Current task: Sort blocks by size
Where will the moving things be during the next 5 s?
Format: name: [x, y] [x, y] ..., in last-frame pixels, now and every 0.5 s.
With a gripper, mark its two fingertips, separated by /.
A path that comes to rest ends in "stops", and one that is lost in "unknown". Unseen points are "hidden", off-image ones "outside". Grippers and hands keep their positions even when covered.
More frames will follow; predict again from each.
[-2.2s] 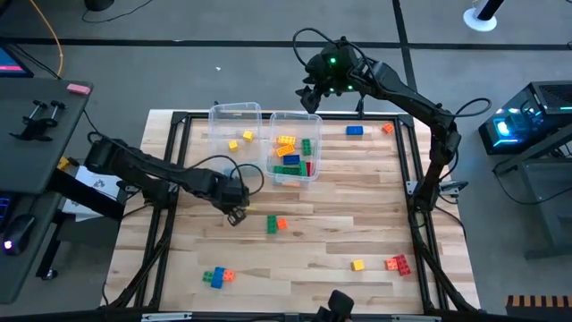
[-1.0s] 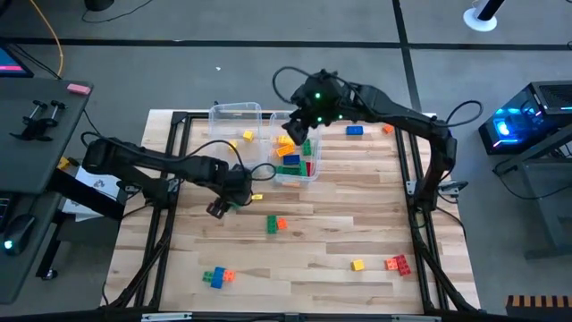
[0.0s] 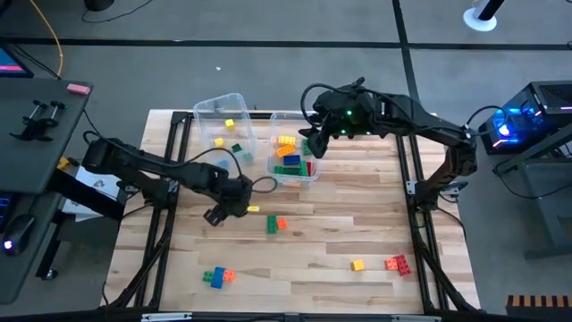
small green block: hidden hidden hidden hidden hidden [278, 168] hidden hidden hidden [234, 129] [234, 129]
robot's left gripper: [244, 201]/[233, 214] [243, 200]/[231, 210] [243, 199]/[232, 209] [237, 205]/[234, 209] [263, 196]/[261, 202] [276, 152]/[277, 159] [224, 115]/[228, 119] [220, 111]/[233, 122] [255, 143]/[260, 156] [265, 216]/[267, 229] [274, 229]/[274, 229]
robot's right gripper: [299, 131]/[307, 120] [304, 134]/[311, 122] [303, 136]/[310, 124] [303, 141]/[309, 128] [307, 138]/[313, 125] [327, 121]/[334, 108] [328, 117]/[336, 104] [329, 115]/[338, 102] [327, 118]/[336, 106] [324, 126]/[332, 114] [325, 125]/[332, 112]

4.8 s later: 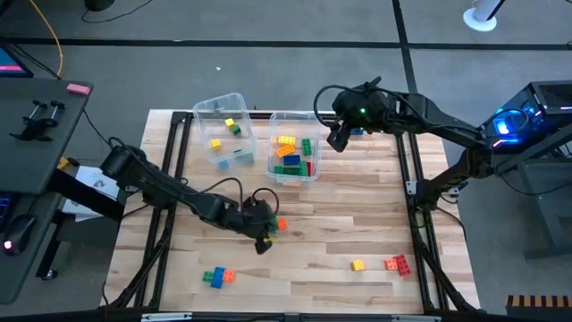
long green block: [272, 224] [272, 224] hidden hidden [255, 217] hidden [256, 212] [242, 179] [219, 123] [227, 143] [226, 142]
robot's left gripper: [275, 227]/[275, 228] [273, 231]/[273, 231] [247, 224]/[247, 224] [248, 214]/[250, 215] [251, 215]/[262, 226] [246, 217]/[260, 226] [245, 220]/[252, 225] [250, 169]/[253, 173] [214, 129]/[221, 133] [219, 121]/[227, 128] [226, 128]/[235, 134]

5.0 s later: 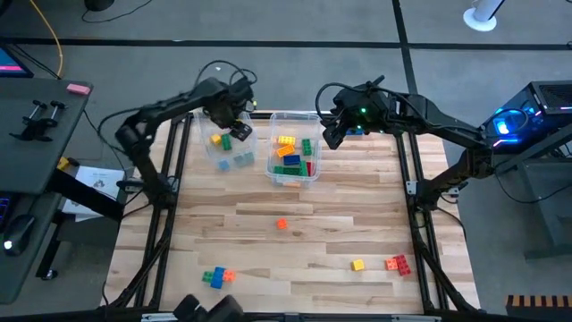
long green block: [226, 142] [226, 144] [227, 146] [229, 149] [229, 150] [230, 150] [231, 150] [247, 127] [279, 132] [297, 148] [297, 149]
robot's left gripper: [226, 128]/[235, 134] [218, 139]/[228, 145] [221, 144]/[231, 147] [228, 144]/[233, 150] [227, 139]/[234, 143] [225, 144]/[236, 148] [231, 145]/[235, 147] [239, 103]/[243, 105] [296, 143]/[298, 146] [297, 127]/[305, 141] [268, 153]/[273, 167]
robot's right gripper: [321, 122]/[330, 112] [321, 122]/[330, 112] [321, 122]/[330, 112] [321, 123]/[329, 112] [321, 122]/[330, 112] [321, 122]/[329, 112] [321, 122]/[329, 112] [320, 121]/[329, 110] [327, 110]/[337, 100] [329, 113]/[339, 103] [342, 180]/[349, 170]

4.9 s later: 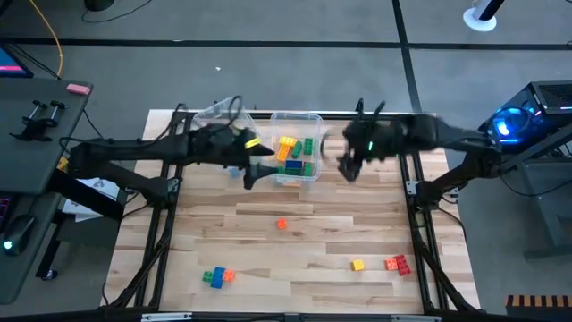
small yellow block: [357, 265] hidden hidden hidden hidden [281, 141] [262, 136] [244, 137] [245, 146] hidden [240, 151]
robot's left gripper: [275, 153]/[279, 169] [249, 129]/[255, 142] [245, 118]/[252, 130] [245, 116]/[251, 128] [229, 87]/[232, 101] [224, 105]/[214, 117] [220, 113]/[207, 126] [220, 117]/[206, 130] [245, 133]/[239, 145] [238, 141]/[240, 144] [223, 163]/[223, 163]
robot's right gripper: [336, 158]/[344, 147] [356, 256]/[366, 251] [351, 265]/[363, 264] [351, 265]/[364, 264] [349, 246]/[356, 243] [297, 163]/[301, 160] [250, 136]/[254, 133] [239, 130]/[248, 120] [303, 93]/[310, 85] [353, 125]/[355, 124] [362, 151]/[362, 151]

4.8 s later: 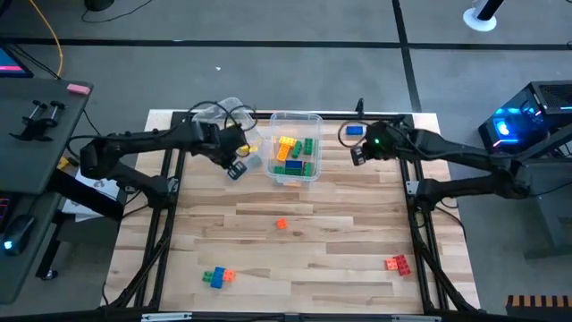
clear plastic bin: [229, 138] [220, 142] stops
small yellow block: [244, 148] [235, 154] stops
robot's left gripper: [231, 159]/[231, 159] [199, 159]/[199, 159] [197, 143]/[197, 143] [232, 185]/[232, 185] [210, 265]/[209, 273] [208, 263]/[204, 282] [210, 269]/[207, 287] [207, 259]/[207, 265] [223, 168]/[226, 173] [205, 126]/[212, 134] [221, 152]/[230, 161]
robot's right gripper: [360, 147]/[361, 147] [359, 149]/[359, 149] [353, 144]/[353, 144] [343, 153]/[345, 152] [344, 152]/[347, 151] [346, 154]/[349, 152] stops

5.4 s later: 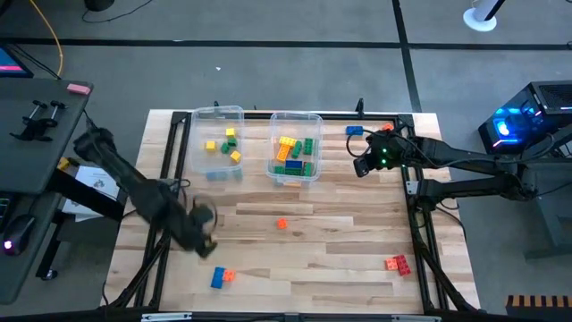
long blue block: [217, 277] hidden hidden hidden hidden hidden [294, 135] [299, 138] [304, 141] stops
robot's left gripper: [203, 236]/[213, 247] [203, 274]/[219, 278] [206, 278]/[224, 282] [207, 277]/[223, 281] [212, 279]/[218, 282] [211, 197]/[216, 200] [293, 133]/[295, 138] [291, 129]/[297, 140] [274, 117]/[279, 132] [256, 129]/[259, 144] [257, 135]/[260, 150]
robot's right gripper: [355, 160]/[358, 159] [355, 161]/[358, 159] [355, 161]/[358, 159] [355, 161]/[358, 159] [355, 160]/[358, 158] [352, 157]/[355, 155] [339, 135]/[341, 134] [337, 124]/[338, 124] [341, 94]/[345, 92] [352, 120]/[356, 116] [354, 129]/[357, 124]

